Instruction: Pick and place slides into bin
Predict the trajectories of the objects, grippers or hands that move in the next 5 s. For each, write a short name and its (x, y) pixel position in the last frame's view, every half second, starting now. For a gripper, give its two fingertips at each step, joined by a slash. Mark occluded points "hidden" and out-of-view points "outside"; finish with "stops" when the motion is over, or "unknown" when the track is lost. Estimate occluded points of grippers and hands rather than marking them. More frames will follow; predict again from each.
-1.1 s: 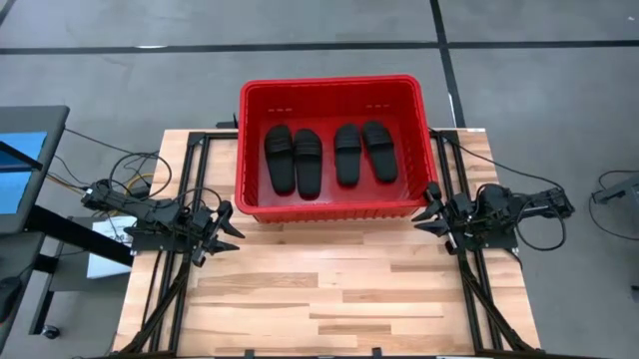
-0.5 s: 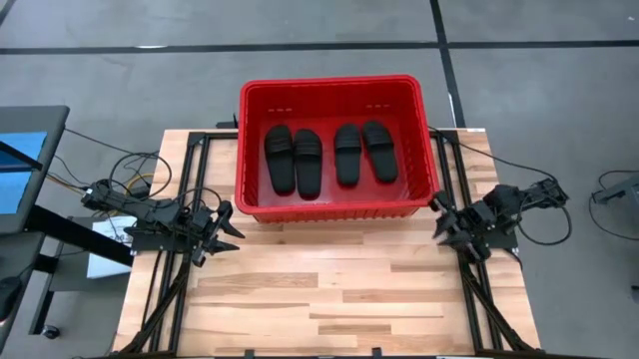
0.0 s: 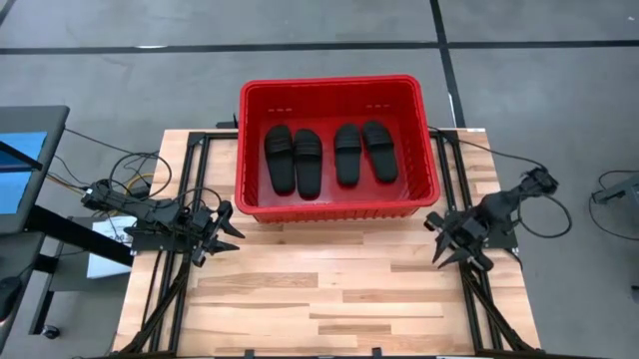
robot's right gripper: (439, 267)/(435, 263) (430, 272)/(426, 268) (425, 267)/(421, 263) stops

